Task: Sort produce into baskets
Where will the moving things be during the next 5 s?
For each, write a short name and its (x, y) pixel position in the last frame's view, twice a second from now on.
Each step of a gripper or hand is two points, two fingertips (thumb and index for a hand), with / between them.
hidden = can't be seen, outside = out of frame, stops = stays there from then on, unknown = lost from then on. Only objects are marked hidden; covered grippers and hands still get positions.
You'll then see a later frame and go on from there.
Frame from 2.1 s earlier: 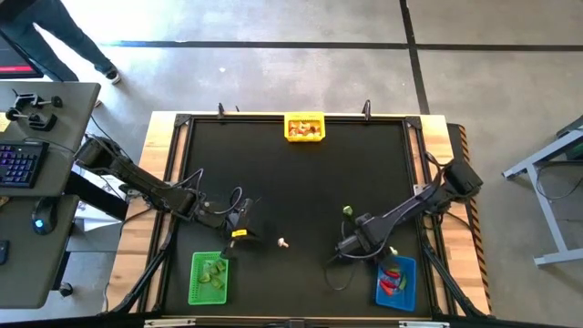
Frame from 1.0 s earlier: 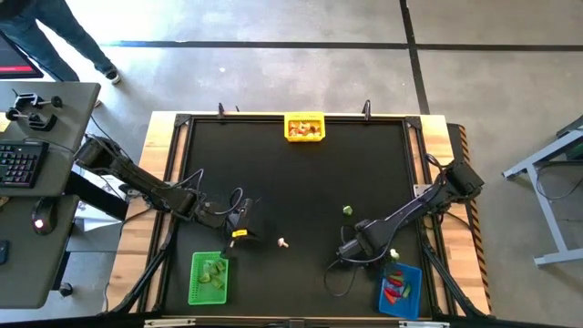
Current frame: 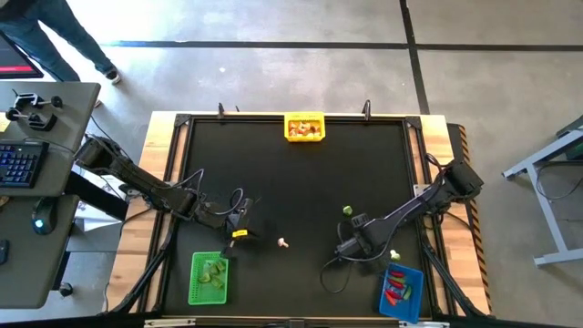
pale pink mushroom: (282, 242) (282, 242) (282, 242) (282, 242) (282, 242) (282, 242) (282, 242) (282, 242) (283, 241) (285, 203) (289, 150)
left gripper: (260, 241)/(261, 239) (260, 241)/(261, 239) (260, 241)/(261, 239) (260, 241)/(261, 238) (259, 241)/(261, 238) (260, 243)/(263, 239) (270, 248)/(277, 237) (277, 249)/(285, 237) (281, 243)/(284, 239) (283, 205)/(285, 199) (287, 154)/(288, 147)
right gripper: (379, 270)/(383, 268) (374, 271)/(378, 270) (378, 296)/(382, 297) (389, 299)/(393, 299) (392, 302)/(396, 301) (386, 295)/(390, 295) (344, 252)/(347, 254) (333, 235)/(334, 238) (331, 229)/(332, 231) (329, 224)/(330, 226) (327, 213)/(328, 216)

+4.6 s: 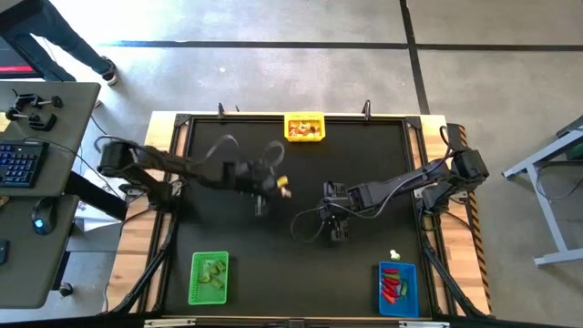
pale pink mushroom: (285, 192) (290, 135) (299, 130) (303, 129) stops
green brussels sprout: hidden (347, 210) (347, 210) (347, 210) (347, 210) (347, 210) (347, 210) (347, 211) (339, 216) (326, 220) (316, 219)
left gripper: (283, 195)/(285, 189) (288, 139)/(289, 132) (299, 133)/(298, 126) (303, 135)/(300, 123) (296, 136)/(295, 127) (287, 158)/(287, 152) (278, 185)/(278, 181) (274, 197)/(274, 194) (275, 200)/(275, 197) (286, 206)/(287, 201) (304, 214)/(306, 205)
right gripper: (329, 222)/(330, 225) (326, 209)/(327, 212) (325, 205)/(326, 207) (325, 204)/(326, 207) (322, 208)/(324, 212) (333, 208)/(332, 215) (346, 208)/(343, 216) (349, 208)/(345, 216) (342, 213)/(338, 219) (328, 217)/(326, 224) (317, 217)/(317, 223)

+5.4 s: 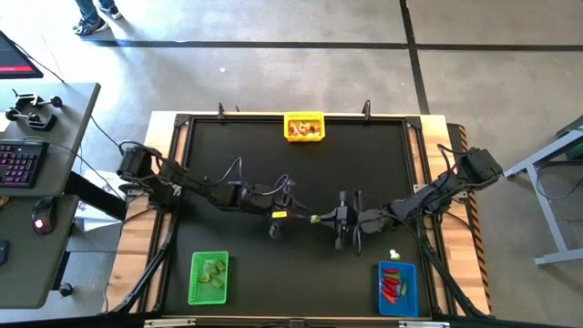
green brussels sprout: (314, 219) (313, 218) (312, 219) (298, 220) (249, 244) (218, 268) (215, 276) stops
left gripper: (308, 219)/(312, 210) (312, 220)/(314, 215) (310, 221)/(312, 216) (296, 222)/(298, 218) (246, 247)/(250, 242) (214, 270)/(222, 265) (210, 278)/(221, 271) (232, 243)/(240, 236) (259, 216)/(263, 211) (271, 206)/(273, 202) (271, 203)/(273, 199)
right gripper: (316, 216)/(316, 222) (315, 215)/(315, 220) (314, 215)/(314, 223) (312, 212)/(312, 225) (315, 208)/(312, 224) (315, 206)/(313, 222) (316, 205)/(313, 220) (341, 210)/(339, 219) (371, 232)/(375, 238) (386, 247)/(394, 252) (389, 250)/(395, 253)

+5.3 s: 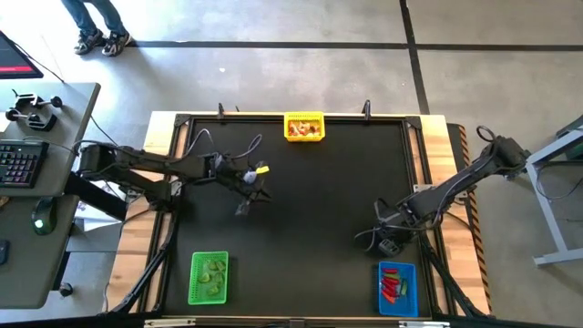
white mushroom: hidden hidden (349, 207) (326, 167) (302, 127) stops
left gripper: (271, 201)/(272, 198) (252, 187)/(253, 182) (244, 180)/(244, 178) (244, 180)/(244, 177) (244, 179)/(244, 177) (243, 178)/(243, 175) (242, 176)/(242, 173) (240, 174)/(240, 172) (239, 172)/(239, 169) (235, 172)/(235, 169) (231, 168)/(230, 165)
right gripper: (391, 251)/(396, 254) (387, 249)/(393, 252) (347, 204)/(351, 210) (325, 164)/(326, 170) (302, 124)/(302, 130) (301, 127)/(300, 134) (299, 130)/(298, 137) (318, 156)/(318, 159) (341, 169)/(342, 172) (355, 173)/(355, 176) (365, 165)/(364, 168)

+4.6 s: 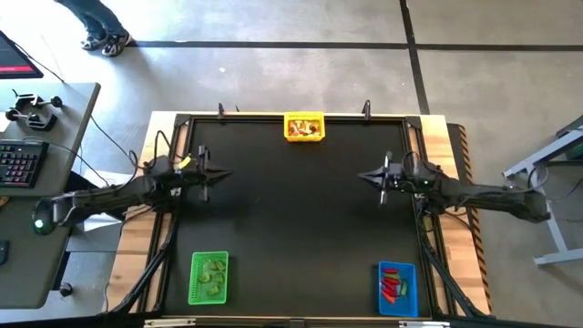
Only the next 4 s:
right gripper: (357, 174)/(357, 177) (367, 163)/(366, 165) (373, 156)/(372, 159) stops
human hand: outside outside outside outside (2, 291)/(25, 291) (12, 252)/(34, 251) (25, 204)/(45, 200) (34, 201)/(53, 198) (33, 201)/(53, 199)

